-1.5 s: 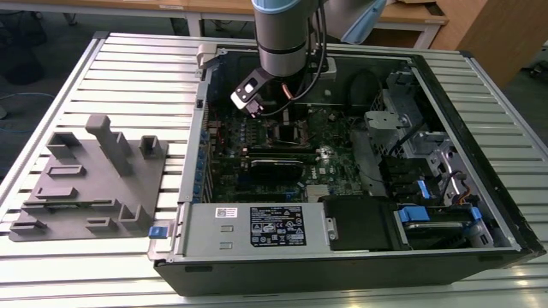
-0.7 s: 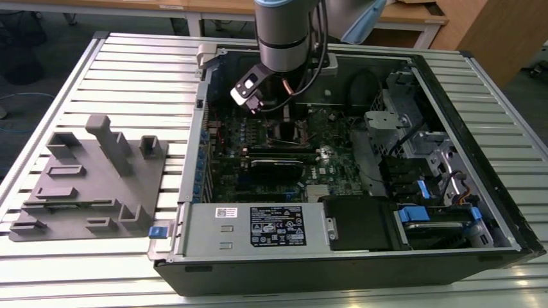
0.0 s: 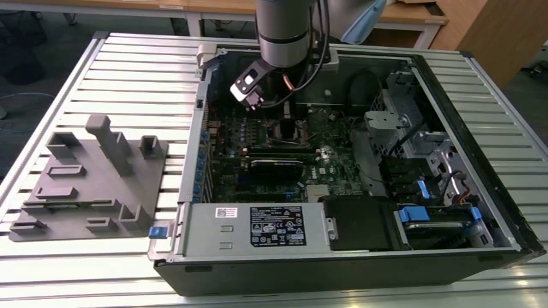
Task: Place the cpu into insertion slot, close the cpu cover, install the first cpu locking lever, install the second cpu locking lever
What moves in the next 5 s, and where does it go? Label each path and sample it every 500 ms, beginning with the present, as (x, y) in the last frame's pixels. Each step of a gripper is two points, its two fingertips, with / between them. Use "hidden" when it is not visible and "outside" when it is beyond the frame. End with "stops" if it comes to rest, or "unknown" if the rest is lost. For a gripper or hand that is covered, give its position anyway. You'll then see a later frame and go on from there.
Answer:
gripper: (289, 143)/(287, 126) (289, 142)/(288, 125) (289, 142)/(288, 125) (289, 141)/(288, 127) (289, 137)/(288, 131) (288, 135)/(288, 133) (288, 135)/(288, 133) (288, 134)/(288, 132) (289, 129)/(289, 127) stops

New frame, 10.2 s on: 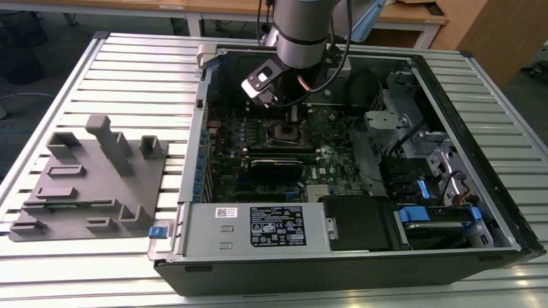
metal CPU socket cover: (286, 118) (286, 119) (286, 120) (286, 121) (286, 122) (286, 124) (286, 127) stops

